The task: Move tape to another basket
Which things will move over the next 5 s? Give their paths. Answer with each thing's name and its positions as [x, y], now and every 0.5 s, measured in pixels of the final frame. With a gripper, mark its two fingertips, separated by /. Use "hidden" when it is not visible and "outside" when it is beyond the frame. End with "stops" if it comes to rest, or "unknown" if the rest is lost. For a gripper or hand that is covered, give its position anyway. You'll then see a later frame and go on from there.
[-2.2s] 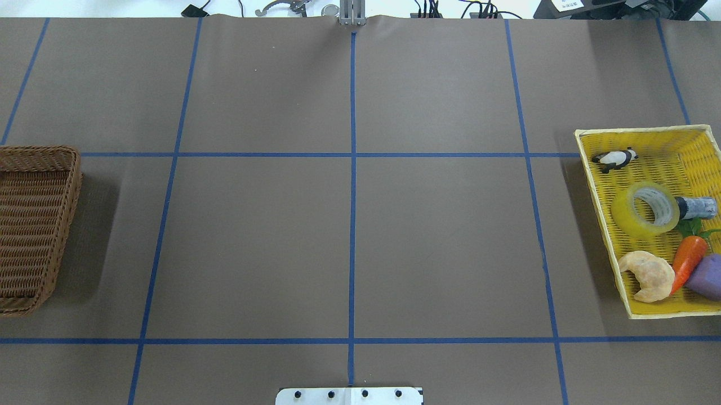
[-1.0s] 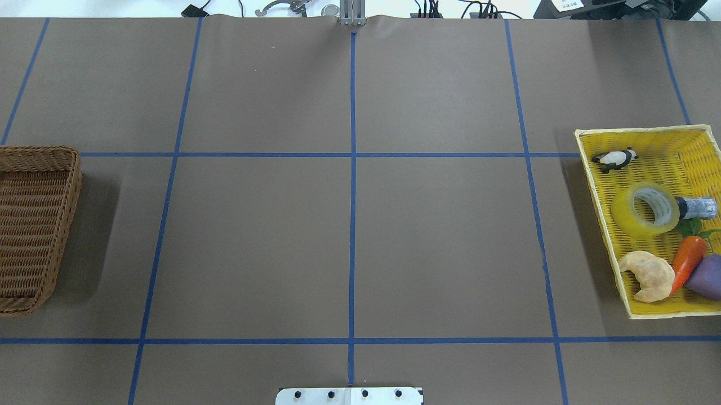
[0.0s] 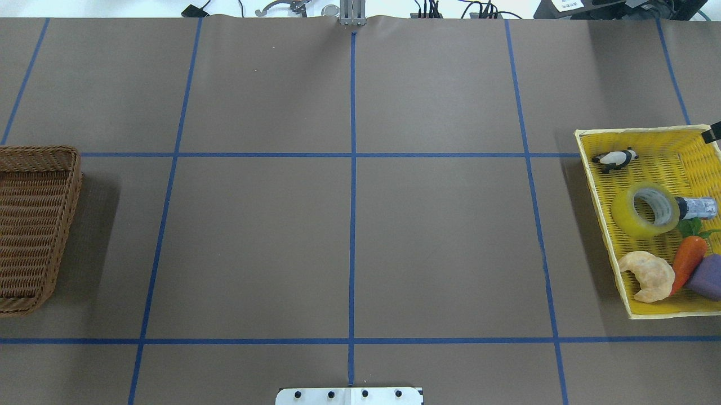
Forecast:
yellow tape roll: [646, 209] [646, 209] [646, 209] [646, 209] [644, 209] [637, 209] [641, 192] [640, 158] [591, 121] [520, 117] [454, 124]
robot's left gripper: outside outside outside outside outside outside outside outside outside outside [12, 54]/[48, 57]
robot's right gripper: [707, 138]/outside [663, 170]/[699, 152] [664, 186]/[693, 162] [648, 199]/[672, 175] [645, 204]/[665, 183] [647, 200]/[654, 193] [645, 186]/[651, 180] [660, 152]/[666, 148] [610, 114]/[619, 112] [531, 115]/[541, 115] [473, 126]/[484, 126]

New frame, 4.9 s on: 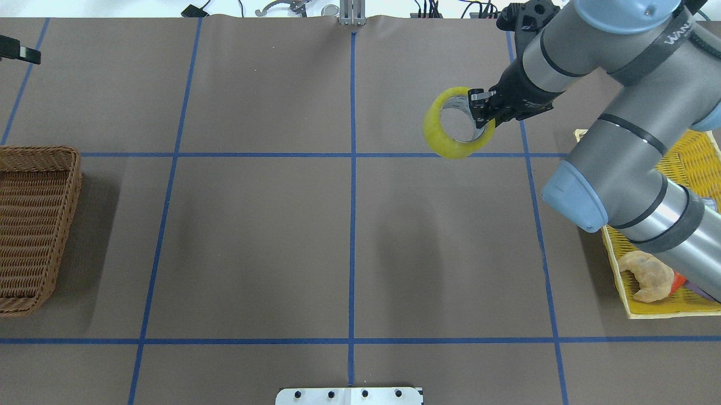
yellow tape roll: [458, 123] [427, 131] [415, 136] [408, 139] [390, 138] [369, 136] [355, 138] [346, 143] [339, 148] [335, 154] [332, 157]
robot's left gripper: [0, 54]/[37, 58] [87, 62]/[120, 63] [148, 80]/[181, 75] [184, 94]/[219, 89] [223, 115]/[258, 114] [266, 142]/[301, 146] [283, 154]/[317, 152] [288, 151]/[323, 142] [288, 147]/[323, 137] [292, 147]/[323, 139] [299, 147]/[322, 141]
robot's right gripper: [479, 125]/[490, 125] [445, 133]/[456, 133] [435, 138]/[446, 138] [428, 142]/[440, 142] [410, 140]/[422, 140] [389, 139]/[400, 139] [375, 142]/[386, 143] [367, 147]/[378, 148] [361, 153]/[372, 154] [357, 160]/[368, 161] [353, 160]/[365, 160]

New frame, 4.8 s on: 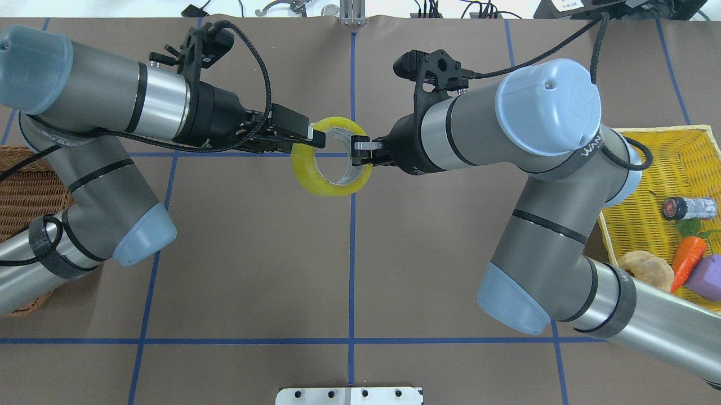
yellow tape roll: [332, 156] [332, 157] [331, 157] [332, 157] [329, 156] [314, 154] [263, 133] [195, 117] [113, 115] [35, 125] [0, 162]
robot's left gripper: [298, 147]/[322, 141] [300, 147]/[321, 141] [302, 147]/[321, 141] [303, 147]/[322, 140] [300, 147]/[319, 140] [286, 146]/[305, 139] [240, 127]/[257, 119] [166, 106]/[182, 99] [85, 107]/[98, 102] outside/[2, 102] outside
robot's right gripper: [355, 160]/[366, 161] [353, 160]/[364, 160] [354, 160]/[365, 161] [343, 153]/[375, 156] [344, 138]/[393, 143] [393, 126]/[439, 134] [448, 116]/[492, 122] [503, 109]/[549, 106] [552, 110]/[598, 100] [605, 118]/[650, 104] [650, 122]/[695, 107]

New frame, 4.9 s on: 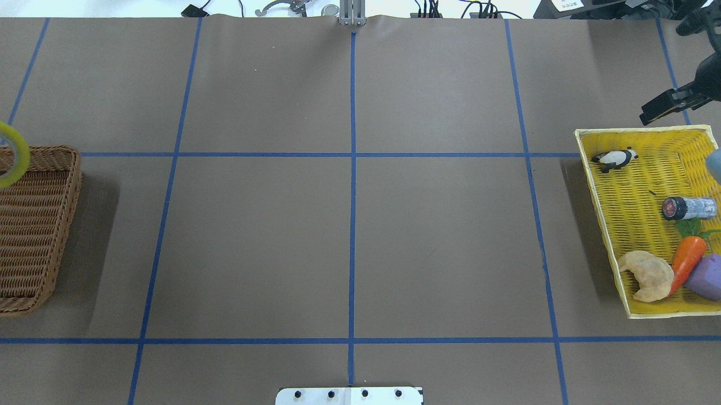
yellow tape roll: [0, 155] [0, 201] [0, 202] [0, 198] [24, 215] [41, 226] stops
robot's right gripper: [644, 121]/[689, 106] [685, 130]/outside [688, 131]/outside [687, 129]/outside [687, 130]/outside [690, 133]/outside [691, 134]/outside [697, 130]/outside [705, 126]/outside outside outside

